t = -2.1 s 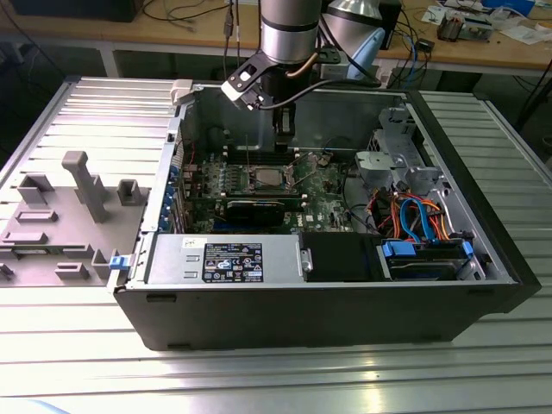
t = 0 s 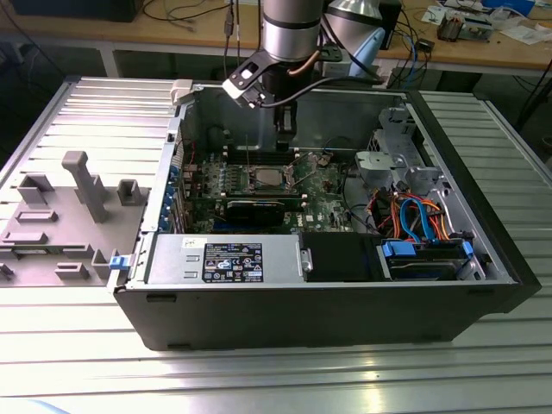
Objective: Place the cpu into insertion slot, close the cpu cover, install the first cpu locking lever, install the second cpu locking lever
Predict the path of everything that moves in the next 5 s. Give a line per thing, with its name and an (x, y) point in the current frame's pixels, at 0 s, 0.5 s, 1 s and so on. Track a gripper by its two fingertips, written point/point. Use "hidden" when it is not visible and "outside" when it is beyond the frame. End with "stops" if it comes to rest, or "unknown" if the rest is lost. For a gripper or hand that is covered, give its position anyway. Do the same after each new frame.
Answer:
gripper: (281, 150)/(281, 149) (283, 150)/(283, 149) (284, 150)/(284, 149) (286, 150)/(286, 150) (288, 151)/(288, 150) (289, 152)/(289, 151) (289, 152)/(289, 151) (289, 152)/(289, 151) (290, 152)/(290, 152) (292, 152)/(292, 152) (295, 152)/(295, 152)

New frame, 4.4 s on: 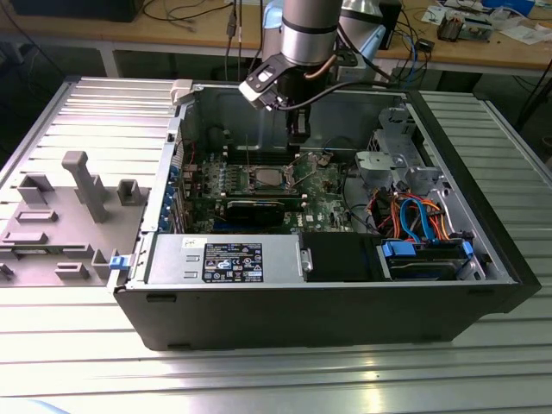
gripper: (292, 152)/(292, 152) (294, 152)/(294, 152) (298, 152)/(298, 152) (299, 152)/(299, 152) (300, 152)/(300, 152) (301, 152)/(301, 152) (302, 152)/(302, 152) (309, 153)/(309, 153) (315, 155)/(315, 154) (325, 158)/(325, 158) (325, 163)/(325, 163)

